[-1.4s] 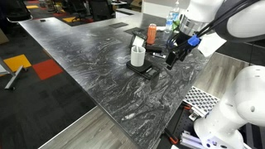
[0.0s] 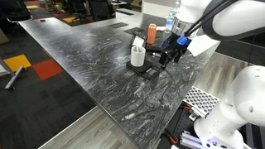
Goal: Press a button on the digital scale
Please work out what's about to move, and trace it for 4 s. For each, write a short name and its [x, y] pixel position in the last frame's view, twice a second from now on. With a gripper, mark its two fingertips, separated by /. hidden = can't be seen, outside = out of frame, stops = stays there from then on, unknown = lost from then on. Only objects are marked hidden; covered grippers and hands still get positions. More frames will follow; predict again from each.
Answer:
black two-finger gripper: [163, 69]/[176, 62] [157, 71]/[164, 68] [153, 73]/[156, 72] [151, 73]/[153, 73] stops

